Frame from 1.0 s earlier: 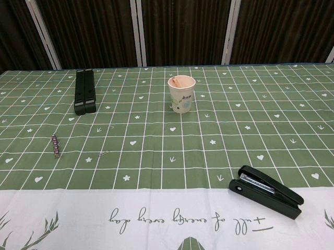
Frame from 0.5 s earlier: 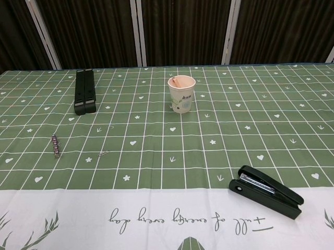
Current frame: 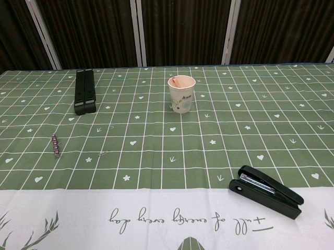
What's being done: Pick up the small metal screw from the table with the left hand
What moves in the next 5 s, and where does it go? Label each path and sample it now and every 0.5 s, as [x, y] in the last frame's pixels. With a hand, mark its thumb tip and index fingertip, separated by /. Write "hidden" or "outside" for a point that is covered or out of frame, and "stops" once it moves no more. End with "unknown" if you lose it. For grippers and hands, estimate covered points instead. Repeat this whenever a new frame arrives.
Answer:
small metal screw: [56, 146] [56, 146] [56, 146] [56, 146] [59, 144] [57, 145] [59, 145] [59, 144] [59, 144] [59, 144] [62, 142]
five-fingered robot hand: outside [10, 141]/[41, 89] [44, 147]/[71, 102] [49, 151]/[74, 107] [60, 149]/[83, 111] [60, 140]/[80, 110] [45, 138]/[59, 121] [46, 140]/[53, 130] [51, 141]/[54, 135] stops

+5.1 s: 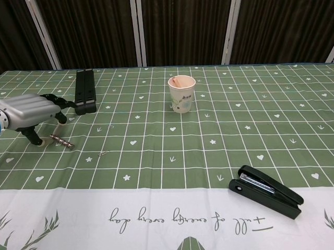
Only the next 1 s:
small metal screw: [62, 142] [67, 124] [84, 109]
five-fingered robot hand: [53, 140]/[55, 135] [57, 118]/[61, 114] [75, 99]/[78, 95]

